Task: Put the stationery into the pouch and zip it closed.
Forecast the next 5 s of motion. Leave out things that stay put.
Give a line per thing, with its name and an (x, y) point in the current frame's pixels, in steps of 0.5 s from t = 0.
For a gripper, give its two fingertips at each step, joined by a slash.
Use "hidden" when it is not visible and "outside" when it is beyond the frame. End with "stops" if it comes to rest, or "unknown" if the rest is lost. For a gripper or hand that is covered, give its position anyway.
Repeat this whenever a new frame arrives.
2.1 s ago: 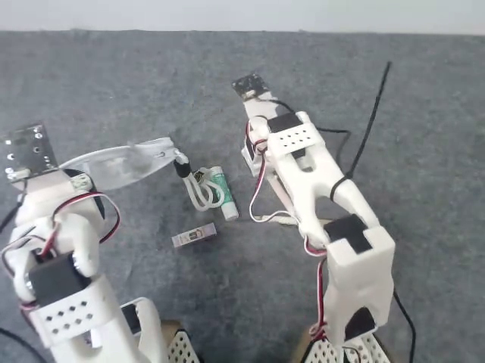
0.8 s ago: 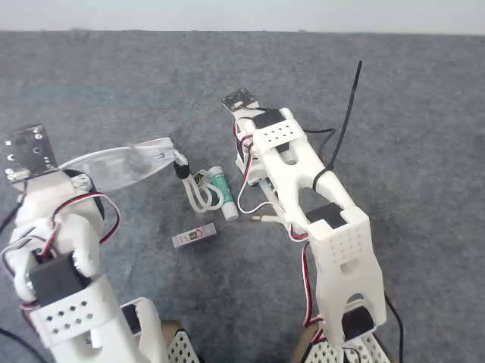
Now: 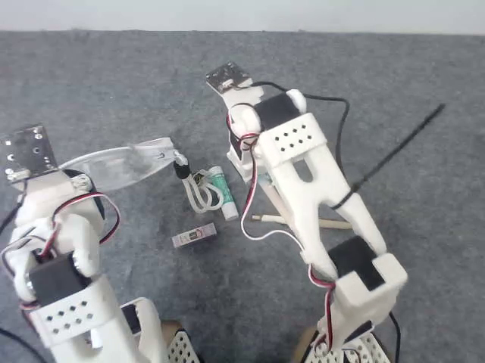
blue and pink pen: (274, 196) (263, 201) (247, 206) (225, 202) (209, 199) (196, 189) (180, 162) (164, 142) (143, 128) (124, 151) (123, 159)
right gripper: (255, 176)/(265, 170) (239, 177)/(251, 169) (223, 183)/(235, 176) (207, 184)/(221, 176) (192, 181)/(207, 173) (181, 170)/(199, 164) (168, 146)/(190, 139) (154, 128)/(179, 121) (134, 114)/(158, 108) (111, 149)/(132, 138) (109, 158)/(126, 144)

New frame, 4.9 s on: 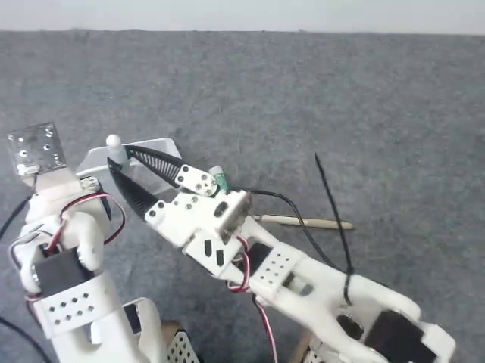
blue and pink pen: (121, 159) (132, 161) (150, 180) stops
beige pen: (302, 222) (302, 222) (302, 222) (302, 222) (302, 222) (302, 222) (302, 222) hidden (302, 222) (297, 230) (292, 237)
right gripper: (108, 158)/(125, 146) (113, 157)/(129, 137) (124, 166)/(143, 137) (127, 166)/(147, 136) (152, 190)/(171, 161) (210, 188)/(236, 168) (235, 205)/(259, 184) (250, 222)/(271, 201) (253, 228)/(272, 209) (257, 227)/(269, 214) (261, 222)/(268, 214)

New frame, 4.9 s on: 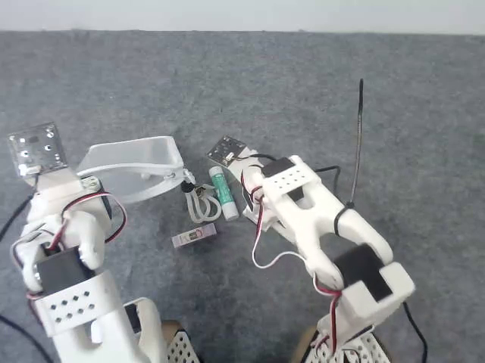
beige pen: (292, 237) hidden (289, 212) (286, 206) (284, 202) (279, 203) (271, 205) (272, 205) (272, 206) stops
right gripper: (261, 225)/(267, 217) (264, 209)/(271, 202) (261, 190)/(268, 183) (257, 182)/(266, 175) (255, 175)/(265, 168) (256, 172)/(266, 166) (255, 173)/(264, 168) (249, 178)/(261, 170) (249, 182)/(260, 175) (249, 187)/(258, 179) (254, 185)/(262, 178)

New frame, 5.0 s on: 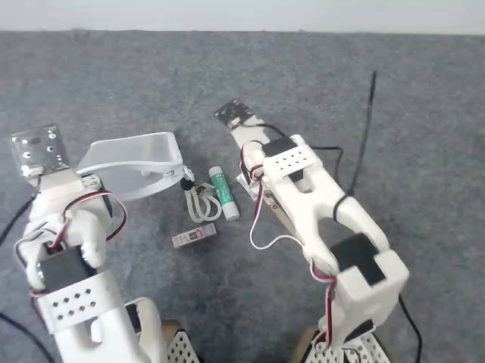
beige pen: (276, 207) (271, 207) (262, 194) (247, 189) (237, 190) (227, 192) (201, 183) (164, 170) (149, 168) (140, 168) (141, 170)
right gripper: (254, 185)/(262, 178) (256, 177)/(266, 173) (249, 164)/(260, 160) (236, 169)/(247, 166) (225, 172)/(238, 166) (214, 176)/(229, 166) (184, 170)/(198, 158) (143, 159)/(156, 147) (128, 158)/(140, 147) (122, 159)/(132, 149) (125, 159)/(139, 140)

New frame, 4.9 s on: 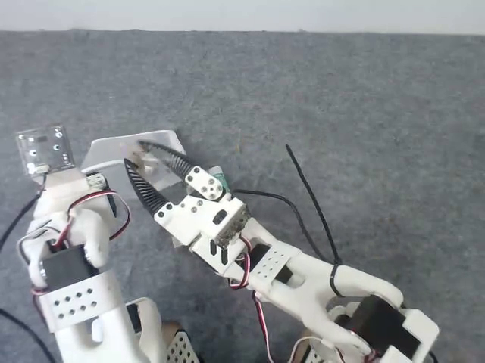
translucent mesh zip pouch: (133, 165) (133, 165) (133, 165) (127, 166) (109, 169) (88, 173) (88, 173) (88, 173) (97, 168) (118, 161) (134, 157)
blue and pink pen: (152, 175) (152, 175) (152, 175) (147, 175) (130, 177) (108, 178) (108, 178) (108, 178) (117, 173) (135, 165) (150, 162)
beige pen: (142, 167) (134, 181) (134, 181) (129, 181) (109, 182) (85, 182) (85, 182) (85, 182) (92, 176) (109, 168) (122, 164)
green and white glue stick: (224, 194) (224, 194) hidden (224, 194) hidden hidden (224, 194) (226, 192) (229, 193) (233, 184) (232, 166)
left gripper: (92, 184)/(97, 181) (92, 184)/(96, 181) (92, 184)/(97, 181) (86, 186)/(90, 183) (70, 192)/(75, 188) (53, 199)/(58, 194) (53, 199)/(58, 194) (53, 199)/(58, 194) (65, 194)/(69, 190) (85, 188)/(90, 184) (99, 184)/(104, 181)
right gripper: (125, 159)/(138, 141) (125, 159)/(142, 135) (138, 158)/(155, 138) (179, 168)/(199, 150) (200, 176)/(222, 160) (209, 184)/(231, 168) (212, 189)/(234, 177) (215, 187)/(232, 179) (218, 186)/(232, 180) (222, 175)/(235, 170) (221, 158)/(236, 152)

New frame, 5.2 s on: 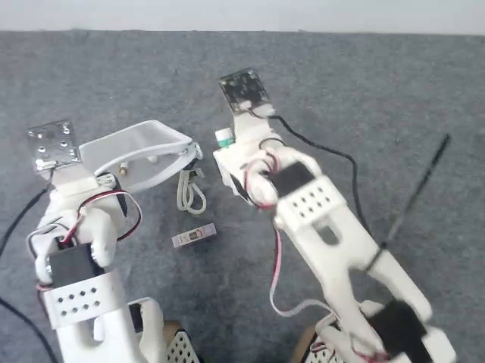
translucent mesh zip pouch: (138, 157) (151, 155) (151, 155) (151, 155) (151, 155) (152, 156) (152, 157) (145, 159) (138, 161) (114, 166) (83, 171)
blue and pink pen: (155, 162) (168, 161) (168, 161) hidden hidden hidden hidden hidden hidden hidden hidden
beige pen: (126, 163) (138, 163) (138, 163) (138, 163) (138, 163) (138, 164) (139, 165) hidden hidden hidden hidden
green and white glue stick: (231, 158) (224, 144) (199, 154) (175, 146) (158, 145) (161, 153) (163, 162) (152, 165) (140, 169) (114, 172) (82, 174)
left gripper: (103, 183)/(108, 180) (115, 180)/(120, 178) (115, 180)/(120, 178) (115, 180)/(120, 178) (115, 180)/(120, 178) (115, 180)/(120, 178) (115, 180)/(120, 178) (106, 182)/(110, 180) (96, 185)/(100, 182) (73, 190)/(77, 186) (45, 197)/(50, 192)
right gripper: (219, 152)/(236, 145) (210, 141)/(230, 132) (185, 154)/(206, 142) (159, 145)/(184, 130) (143, 143)/(166, 130) (146, 153)/(165, 138) (149, 162)/(164, 146) (152, 166)/(168, 148) (155, 171)/(171, 151) (167, 179)/(186, 168) (180, 208)/(197, 192)

